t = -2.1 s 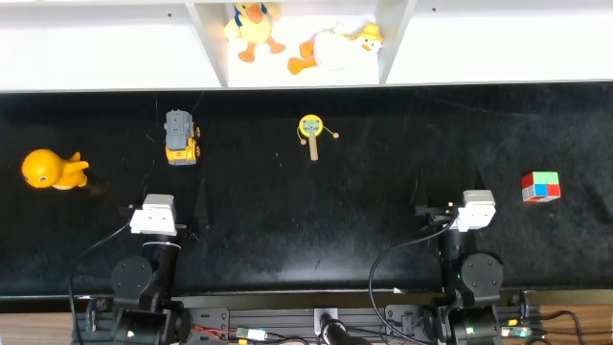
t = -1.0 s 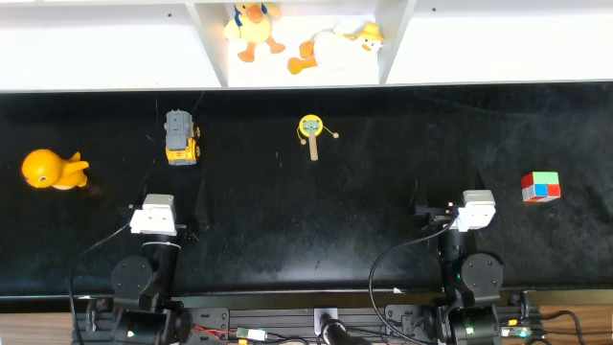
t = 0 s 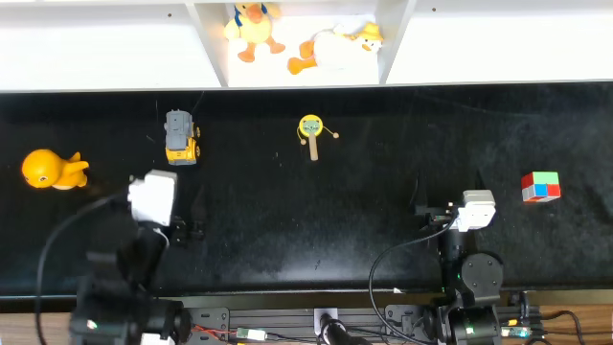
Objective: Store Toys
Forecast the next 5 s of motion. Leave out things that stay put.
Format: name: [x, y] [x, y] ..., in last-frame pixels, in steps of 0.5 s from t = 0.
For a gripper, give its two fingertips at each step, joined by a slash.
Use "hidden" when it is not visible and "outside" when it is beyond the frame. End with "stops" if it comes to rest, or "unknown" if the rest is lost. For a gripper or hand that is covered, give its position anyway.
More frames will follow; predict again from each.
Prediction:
orange toy dinosaur: [55, 170] [55, 170] [55, 170] [55, 170] [55, 170] [55, 169] [55, 169] [51, 157] [41, 81] [53, 75] [62, 75]
robot's left gripper: [148, 178]/[201, 188] [83, 166]/[137, 166] [60, 173]/[112, 166] [24, 190]/[78, 178] [15, 185]/[65, 172] [15, 174]/[62, 165] [30, 165]/[58, 162] [40, 158]/[48, 157] [24, 77]/[32, 77] [34, 69]/[43, 69] [44, 69]/[54, 68]

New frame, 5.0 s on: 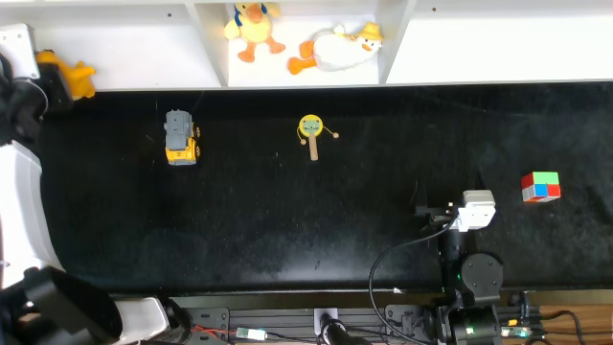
orange toy dinosaur: [62, 75] [62, 67] [65, 59] [65, 54] stops
robot's left gripper: [44, 69]/[54, 68] [45, 60]/[54, 59] [50, 51]/[59, 49] [48, 46]/[61, 43] [30, 50]/[80, 39] [38, 63]/[87, 52] [69, 120]/[120, 112] [148, 139]/[195, 145] [165, 142]/[205, 142] [173, 139]/[193, 139] [166, 152]/[187, 151]

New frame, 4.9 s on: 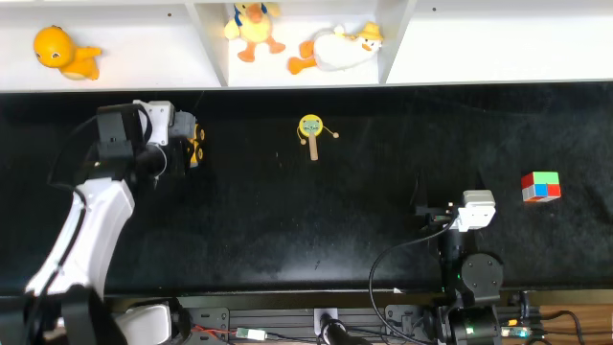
grey and yellow toy truck: [183, 140] [177, 111] [171, 82] [166, 54] stops
robot's left gripper: [171, 148]/[190, 147] [157, 146]/[179, 146] [144, 84]/[167, 83] [149, 61]/[175, 60] [141, 79]/[188, 78] [122, 120]/[180, 124] [155, 175]/[207, 181] stops
robot's right gripper: [420, 171]/[475, 170] [420, 171]/[475, 170] [420, 171]/[475, 170] [420, 171]/[475, 170] [420, 171]/[475, 170] [420, 171]/[474, 170] [420, 171]/[475, 170] [420, 171]/[475, 170] [421, 171]/[475, 170] [422, 179]/[472, 187] [375, 175]/[426, 178]

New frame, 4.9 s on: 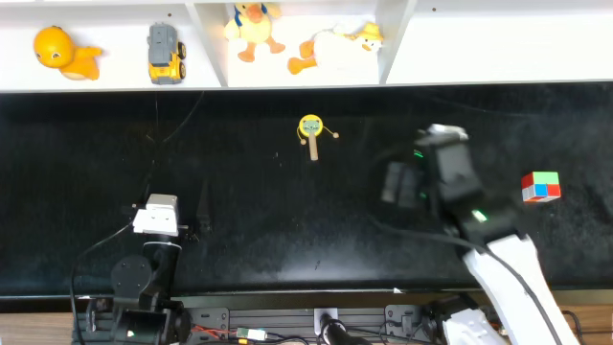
yellow rattle drum: [312, 134] [312, 134] hidden hidden hidden hidden hidden hidden hidden [457, 53] [441, 42]
robot's right gripper: [392, 176]/[444, 180] [319, 172]/[366, 172] [288, 144]/[332, 146] [291, 144]/[330, 146] [301, 147]/[330, 150] [311, 152]/[314, 152] [324, 163]/[328, 163] [428, 165]/[434, 166] [464, 106]/[469, 106] [448, 80]/[453, 79] [433, 64]/[438, 64]

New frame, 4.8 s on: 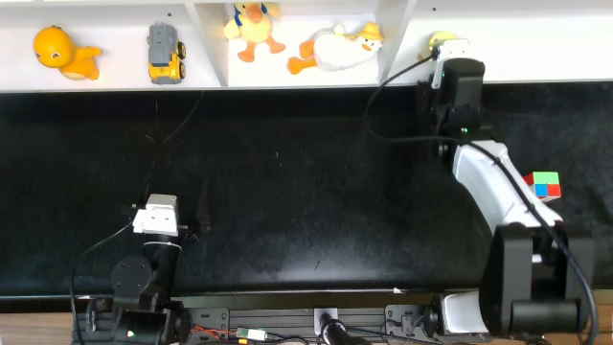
yellow rattle drum: [444, 50] [436, 31] [432, 27] [427, 27] [423, 27] stops
multicoloured puzzle cube: [540, 187] [540, 187] [540, 187] [540, 187] [540, 187] [540, 187] [540, 187] [540, 187] [539, 187] [535, 182] [545, 149]
robot's right gripper: [436, 76]/[441, 75] [427, 54]/[432, 54] [415, 58]/[439, 57] [425, 114]/[457, 113] [486, 196]/[537, 216] [523, 208]/[576, 232] [523, 226]/[577, 226] [529, 200]/[578, 196] [525, 196]/[567, 191] [529, 189]/[551, 187] [533, 159]/[557, 156]

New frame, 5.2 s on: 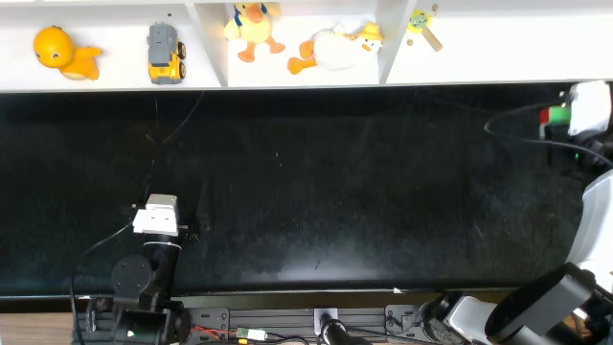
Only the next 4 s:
multicoloured puzzle cube: [558, 124] [544, 73] [528, 63] [519, 57] stops
robot's right gripper: [549, 128]/[575, 124] [535, 76]/[560, 72] [512, 61]/[535, 57] [499, 68]/[548, 61] [472, 116]/[526, 116] [434, 124]/[488, 129] [437, 164]/[492, 169] [427, 177]/[480, 179] [418, 172]/[472, 169]

